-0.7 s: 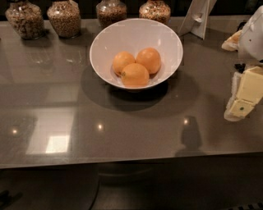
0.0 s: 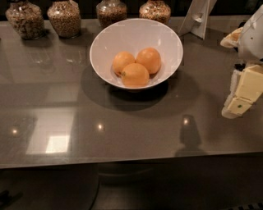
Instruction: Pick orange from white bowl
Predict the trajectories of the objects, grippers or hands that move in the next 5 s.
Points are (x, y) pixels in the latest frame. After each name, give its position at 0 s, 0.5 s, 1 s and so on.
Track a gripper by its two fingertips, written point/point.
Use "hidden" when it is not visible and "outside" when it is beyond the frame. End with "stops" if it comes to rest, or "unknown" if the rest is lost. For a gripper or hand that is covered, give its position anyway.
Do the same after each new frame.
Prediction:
robot gripper: (221, 43)/(226, 115) (211, 26)/(212, 96) (201, 9)/(198, 77) (182, 1)/(181, 64) (158, 0)/(163, 55) (151, 2)/(160, 57) (144, 4)/(157, 59) (138, 11)/(152, 62) (139, 13)/(153, 64) (141, 18)/(155, 66) (145, 27)/(157, 66)

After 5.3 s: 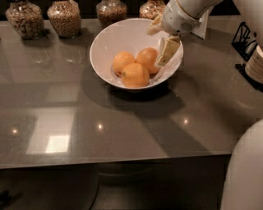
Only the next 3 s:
robot gripper: (148, 33)/(158, 66) (149, 38)/(156, 63) (146, 43)/(153, 65) (144, 47)/(151, 70) (142, 49)/(151, 74) (141, 51)/(151, 75) (141, 51)/(151, 75)

